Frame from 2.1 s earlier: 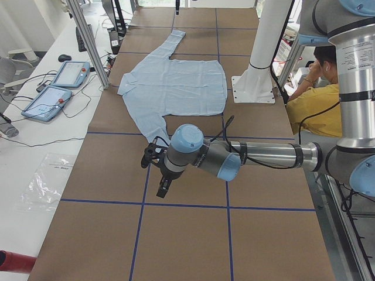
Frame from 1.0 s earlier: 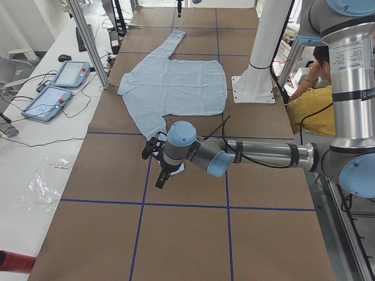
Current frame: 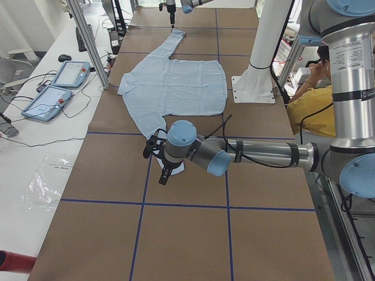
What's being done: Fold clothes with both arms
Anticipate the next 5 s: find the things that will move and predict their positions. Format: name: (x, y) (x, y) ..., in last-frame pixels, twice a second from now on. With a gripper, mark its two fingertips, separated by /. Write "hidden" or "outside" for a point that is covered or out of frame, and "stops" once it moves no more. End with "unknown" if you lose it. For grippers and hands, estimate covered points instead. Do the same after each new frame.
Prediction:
robot's right gripper: (173, 28)/(173, 23) (175, 30)/(175, 26) (175, 31)/(176, 27) (174, 32)/(175, 28) (174, 32)/(174, 29) (174, 32)/(174, 30) (174, 32)/(174, 29) (174, 32)/(175, 30) (172, 30)/(172, 30) (170, 34)/(170, 34) (168, 52)/(168, 52)

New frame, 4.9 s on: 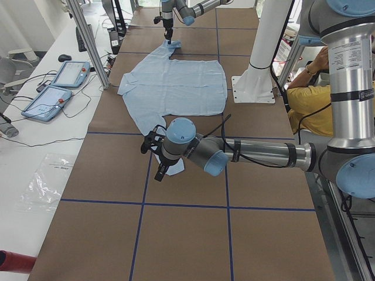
robot's left gripper: (159, 176)/(168, 159) (158, 176)/(167, 158) (158, 175)/(167, 157) (158, 174)/(167, 156) (148, 171)/(156, 154) (152, 172)/(157, 155) (162, 174)/(166, 158) (165, 175)/(169, 161) (168, 176)/(172, 163) (169, 176)/(172, 166) (168, 166)/(168, 164)
robot's right gripper: (169, 49)/(169, 49) (163, 69)/(163, 69) (157, 87)/(157, 87) (155, 93)/(155, 93) (150, 95)/(152, 95) (147, 94)/(156, 92) (149, 86)/(158, 85) (151, 80)/(159, 79) stops

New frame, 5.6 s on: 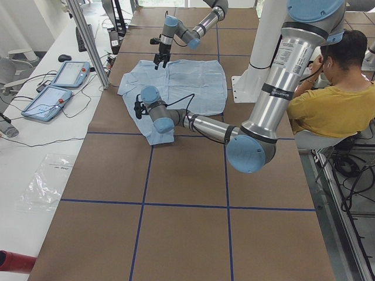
robot's left gripper: (161, 119)/(161, 119) (164, 84)/(164, 84) (165, 64)/(165, 64) (167, 57)/(167, 57) (171, 56)/(167, 47) (175, 69)/(172, 57) (171, 72)/(168, 60) (170, 71)/(167, 59) (171, 73)/(168, 61) stops
robot's right gripper: (156, 70)/(163, 68) (158, 54)/(163, 52) (160, 45)/(165, 42) (163, 44)/(168, 40) (173, 48)/(177, 45) (191, 57)/(195, 54) (206, 61)/(211, 57) (211, 62)/(215, 58) (212, 62)/(216, 59) stops

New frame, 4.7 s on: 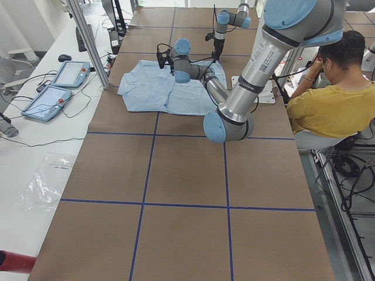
robot's left gripper: (171, 73)/(168, 61) (172, 75)/(169, 63) (182, 84)/(179, 72) (205, 103)/(201, 93) (216, 112)/(212, 104) (222, 114)/(219, 107) (223, 114)/(220, 108) (220, 110)/(220, 110) (222, 102)/(222, 102) (227, 92)/(227, 92) (223, 85)/(223, 85)
robot's right gripper: (214, 63)/(217, 60) (216, 62)/(217, 61) (216, 59)/(216, 59) (217, 58)/(217, 58) (217, 58)/(217, 58) (216, 58)/(216, 58) (216, 58)/(216, 58) (217, 58)/(217, 58) (216, 57)/(216, 57) (221, 52)/(221, 52) (218, 46)/(218, 46)

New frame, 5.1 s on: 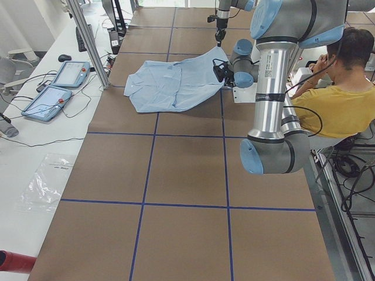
light blue shirt: (173, 82) (169, 84) (165, 85) (162, 86) (159, 86) stops
robot's left gripper: (220, 84)/(220, 84) (194, 84)/(194, 84) (177, 89)/(177, 89) (161, 94)/(161, 94) (148, 103)/(148, 103) (142, 109)/(142, 109) (142, 112)/(142, 112) (140, 112)/(140, 112) (140, 113)/(140, 112) (139, 117)/(138, 109) (139, 117)/(138, 108)
robot's right gripper: (216, 46)/(216, 46) (200, 43)/(200, 43) (182, 43)/(182, 43) (169, 48)/(169, 48) (159, 51)/(159, 51) (152, 54)/(152, 54) (151, 56)/(151, 56) (151, 57)/(152, 57) (151, 57)/(151, 57) (147, 58)/(152, 56) (160, 57)/(169, 55)

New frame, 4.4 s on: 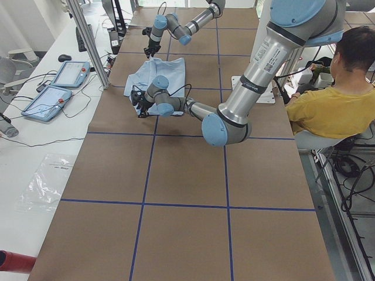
light blue shirt: (156, 87) (156, 87) (156, 87) (156, 87) (156, 87) (167, 83) (183, 78) (198, 74) stops
robot's left gripper: (139, 117)/(138, 110) (139, 117)/(138, 108) (139, 116)/(138, 108) (139, 116)/(138, 107) (139, 116)/(138, 107) (139, 115)/(138, 107) (141, 107)/(140, 98) (158, 95)/(156, 86) (180, 93)/(176, 84) (188, 100)/(184, 91) (192, 105)/(187, 97)
robot's right gripper: (148, 58)/(152, 56) (156, 57)/(165, 55) (170, 58)/(178, 56) (176, 61)/(184, 59) (179, 61)/(181, 61) (188, 56)/(188, 56) (217, 53)/(217, 53) (237, 53)/(237, 53) (212, 52)/(219, 49) (189, 50)/(198, 48) (186, 51)/(196, 49)

